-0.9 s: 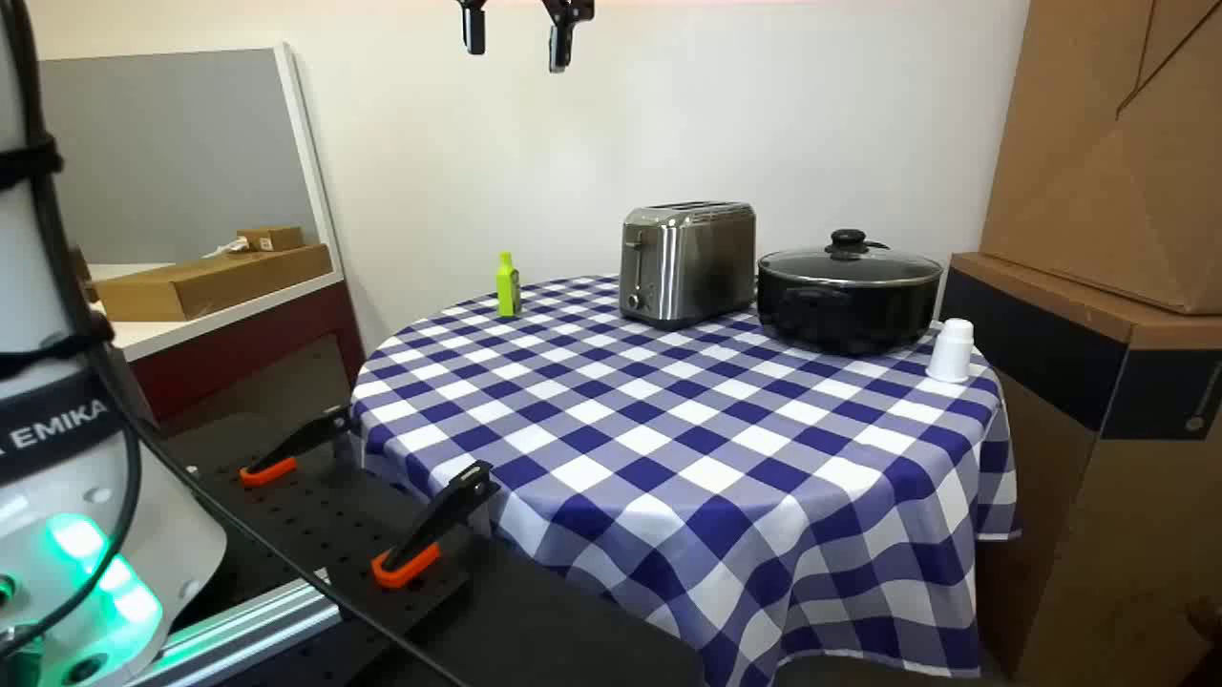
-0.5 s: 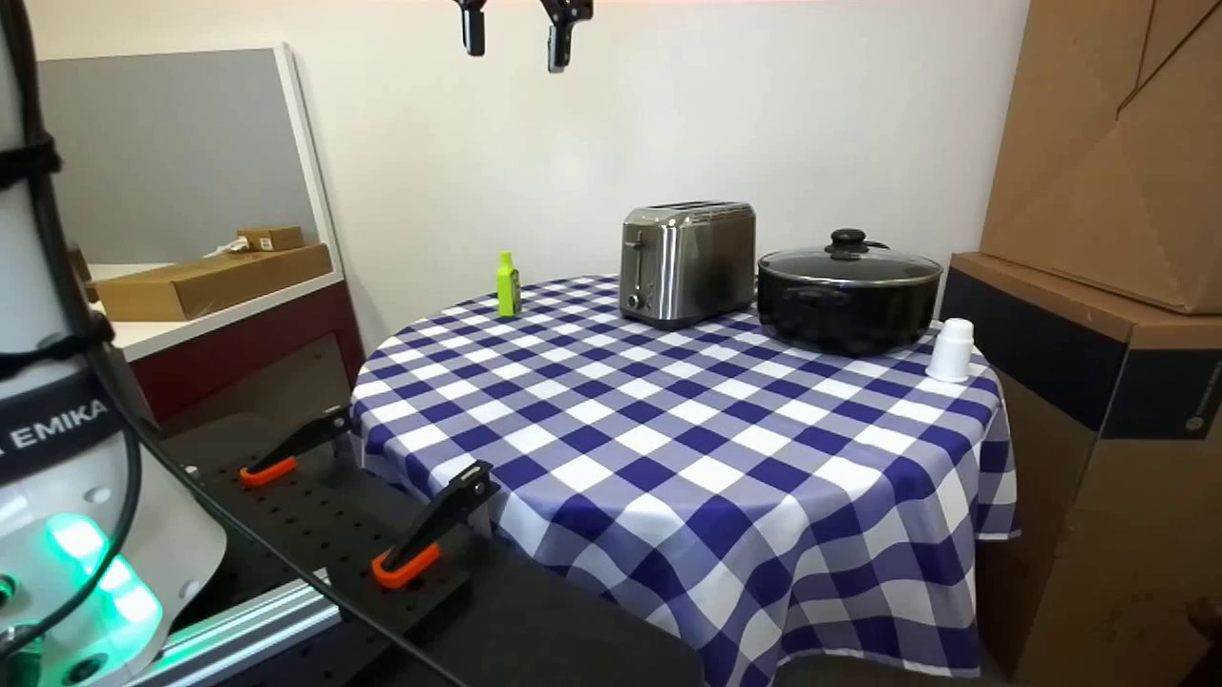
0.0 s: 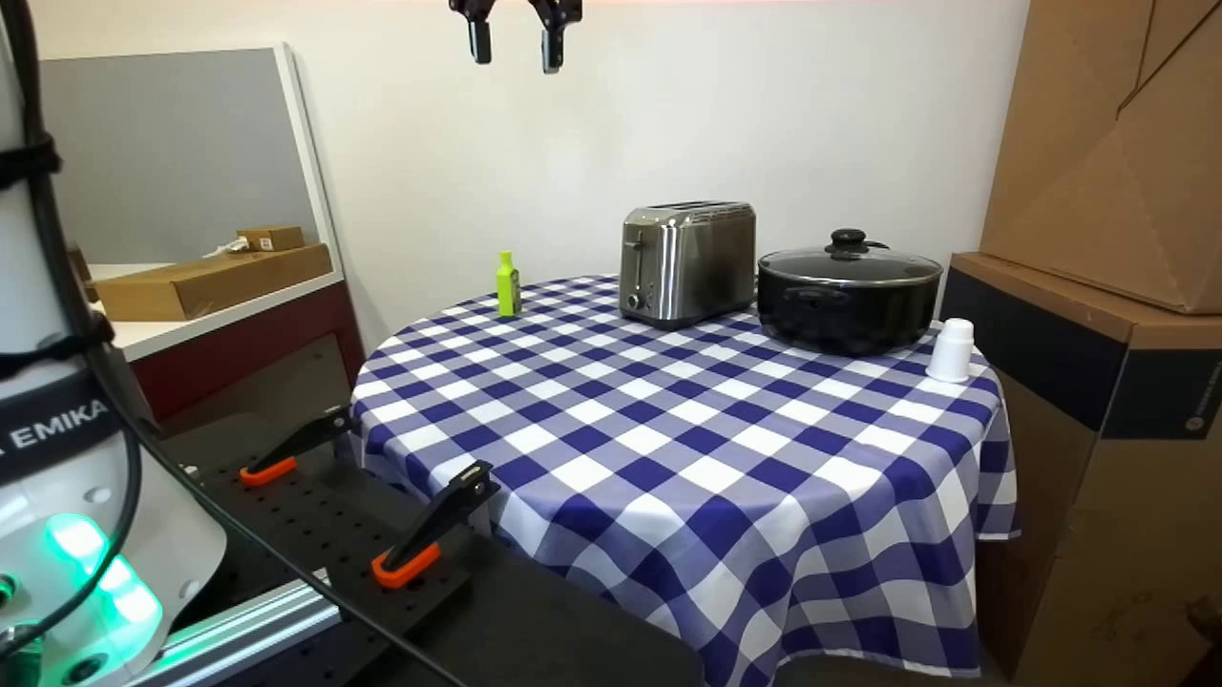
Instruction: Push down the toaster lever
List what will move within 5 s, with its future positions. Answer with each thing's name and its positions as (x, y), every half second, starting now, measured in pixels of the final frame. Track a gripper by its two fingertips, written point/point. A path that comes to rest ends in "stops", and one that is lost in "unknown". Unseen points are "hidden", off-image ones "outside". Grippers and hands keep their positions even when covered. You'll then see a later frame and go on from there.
toaster lever: (632, 244) (632, 244) (632, 244) (632, 244) (632, 244) (632, 244) (632, 244) (632, 244) (632, 252) (633, 262) (634, 273)
gripper: (554, 74)/(490, 67) (564, 72)/(542, 71) (611, 92)/(611, 93) (639, 125)/(638, 125) (630, 154)/(630, 154) (634, 184)/(634, 184) (632, 208)/(632, 208) (637, 224)/(636, 224) (633, 240)/(633, 240) (631, 258)/(631, 258) (624, 286)/(624, 286)

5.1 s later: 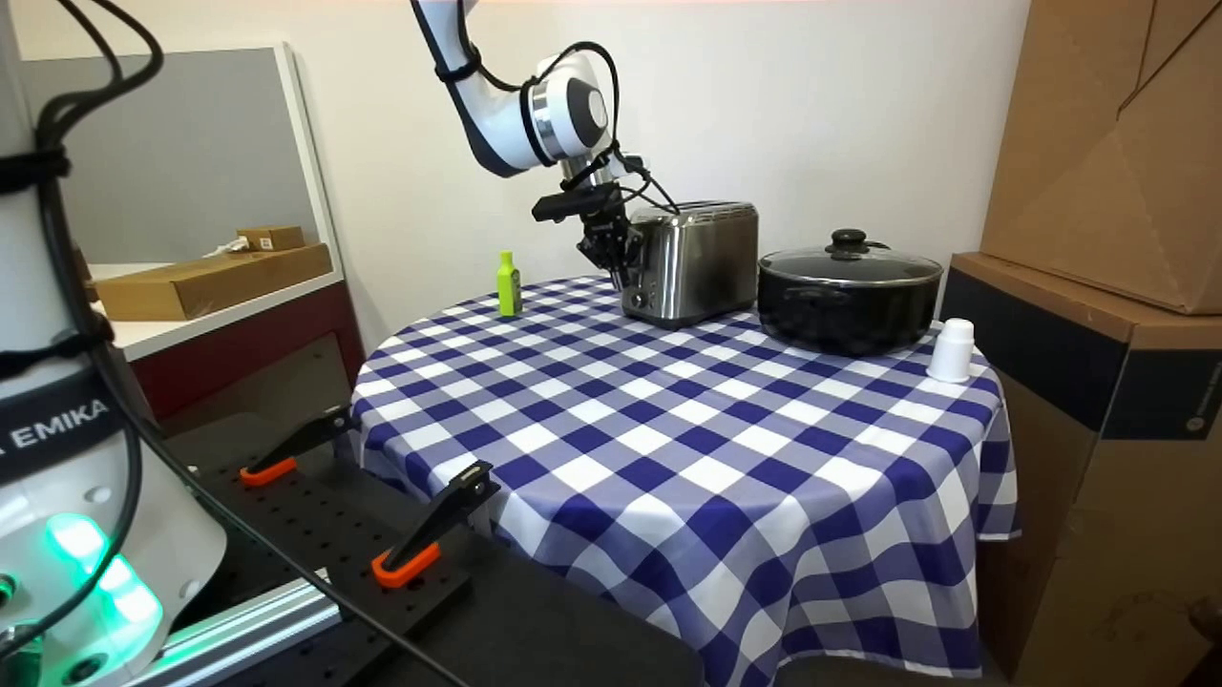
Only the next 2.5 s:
gripper: (623, 289)/(623, 289) (623, 293)/(622, 293) (621, 300)/(620, 300) (620, 306)/(620, 305) (618, 292)/(618, 292) (582, 239)/(582, 238)

